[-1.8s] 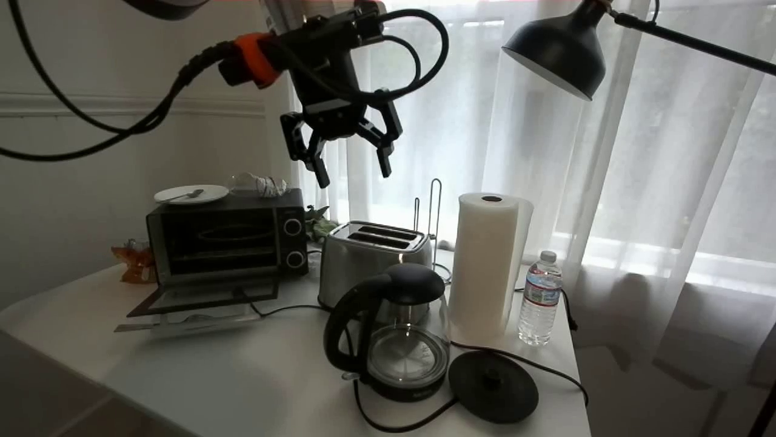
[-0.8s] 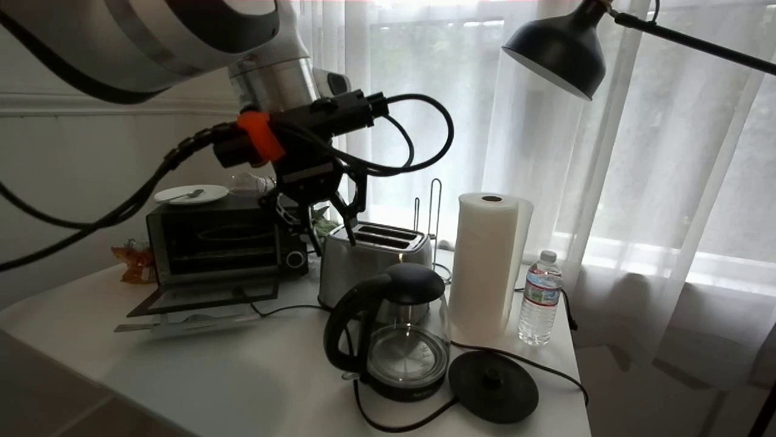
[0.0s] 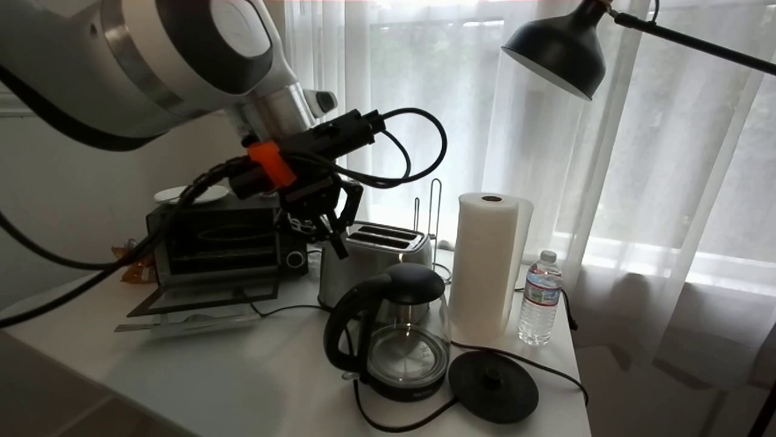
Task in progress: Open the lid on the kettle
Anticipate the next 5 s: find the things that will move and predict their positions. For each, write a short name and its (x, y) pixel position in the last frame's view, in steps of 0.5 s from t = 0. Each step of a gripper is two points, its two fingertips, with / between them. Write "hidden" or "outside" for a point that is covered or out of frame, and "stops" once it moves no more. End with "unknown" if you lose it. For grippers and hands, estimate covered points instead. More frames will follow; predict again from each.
gripper: (343, 254)/(343, 254) (340, 274)/(340, 274) (341, 289)/(340, 289) (343, 291)/(343, 292) (349, 292)/(349, 292) (350, 295)/(350, 295) (351, 293)/(351, 293) (352, 295)/(351, 296) (353, 295)/(353, 295) (353, 294)/(353, 294) (357, 288)/(356, 288)

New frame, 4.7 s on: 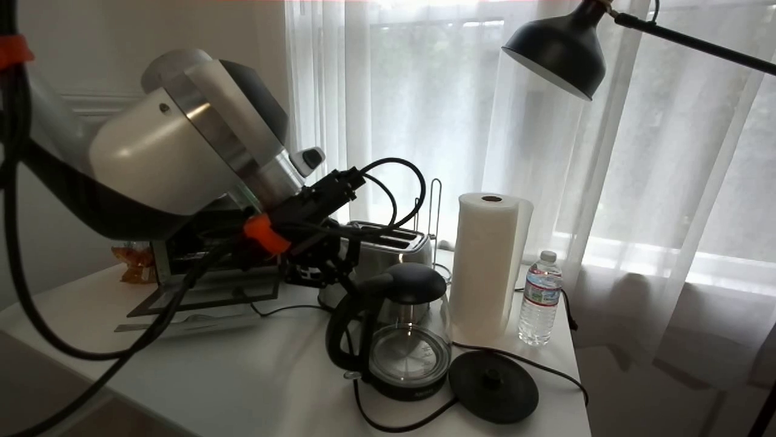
glass electric kettle: (393, 333) (393, 333) (393, 333) (396, 332) (402, 330) (406, 329) (408, 329) (413, 328) (420, 325) stops
black kettle lid: (415, 284) (415, 284) (415, 284) (418, 283) (425, 282) (429, 282) (431, 280) (436, 280) (444, 278) (434, 261) (428, 250)
round black kettle base: (493, 386) (493, 386) (493, 386) (497, 387) (503, 389) (507, 390) (508, 391) (512, 392) (518, 393) stops
gripper: (354, 291)/(353, 292) (357, 288)/(357, 289) (357, 290)/(357, 290) (359, 290)/(358, 290) (367, 288)/(366, 288) (373, 288)/(372, 289) (375, 289)/(375, 289) (380, 291)/(380, 291) (390, 291)/(390, 292) stops

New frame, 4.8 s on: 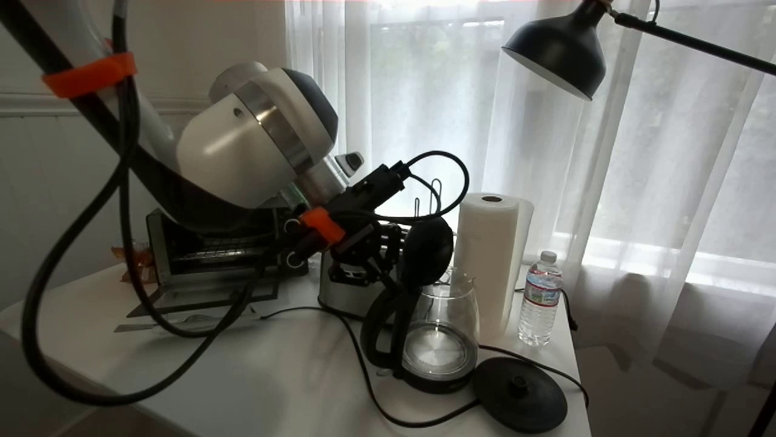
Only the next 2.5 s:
gripper: (394, 291)/(393, 292) (366, 315)/(365, 315) (340, 303)/(339, 303) (344, 231)/(312, 236) (351, 175)/(284, 183) (344, 170)/(275, 177)

